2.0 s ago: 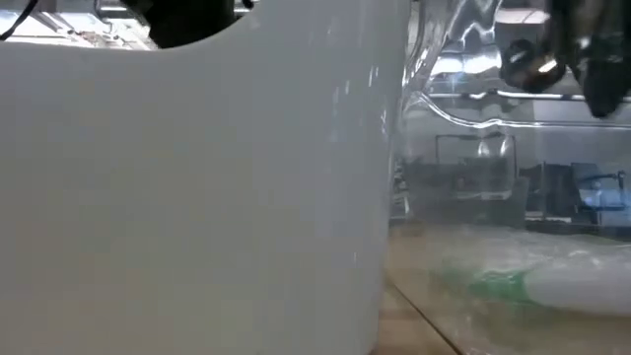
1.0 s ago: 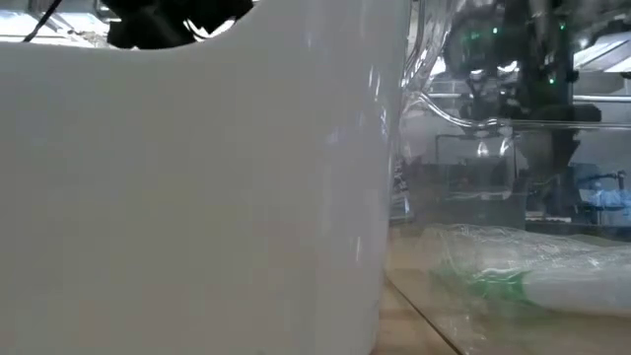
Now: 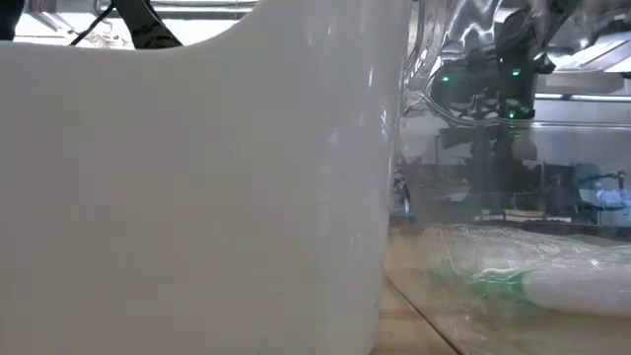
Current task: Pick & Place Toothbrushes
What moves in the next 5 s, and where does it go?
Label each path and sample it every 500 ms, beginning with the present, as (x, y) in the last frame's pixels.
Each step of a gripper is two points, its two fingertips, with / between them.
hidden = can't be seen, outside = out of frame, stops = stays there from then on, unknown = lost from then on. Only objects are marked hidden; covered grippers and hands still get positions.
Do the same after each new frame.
robot's left gripper: (278, 208)/(278, 208) (281, 207)/(281, 207) (292, 196)/(292, 196) (302, 134)/(302, 134) (310, 103)/(310, 103) (313, 92)/(313, 92) (318, 82)/(318, 82) (321, 74)/(321, 74) stops
robot's right gripper: (488, 207)/(488, 207) (474, 204)/(474, 204) (483, 204)/(483, 204) (451, 138)/(451, 138) (463, 29)/(463, 29) (493, 32)/(493, 32) (514, 39)/(514, 39) (525, 50)/(525, 50) (521, 54)/(521, 54) (506, 79)/(506, 79) (493, 88)/(493, 88)

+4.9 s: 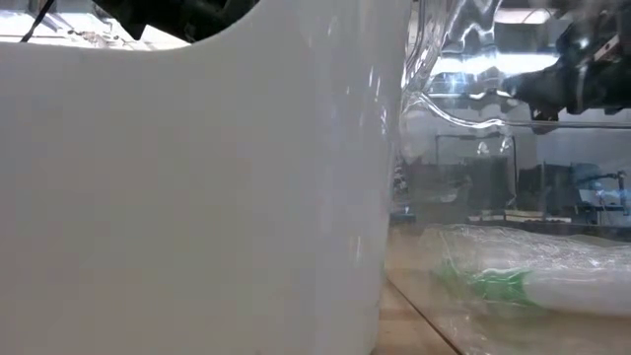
robot's left gripper: (322, 72)/(322, 72) (312, 51)/(312, 51) (231, 32)/(231, 32) (201, 63)/(201, 63) (181, 63)/(181, 62) (175, 71)/(175, 71) (173, 83)/(173, 83) (170, 120)/(170, 120) (169, 135)/(169, 135) stops

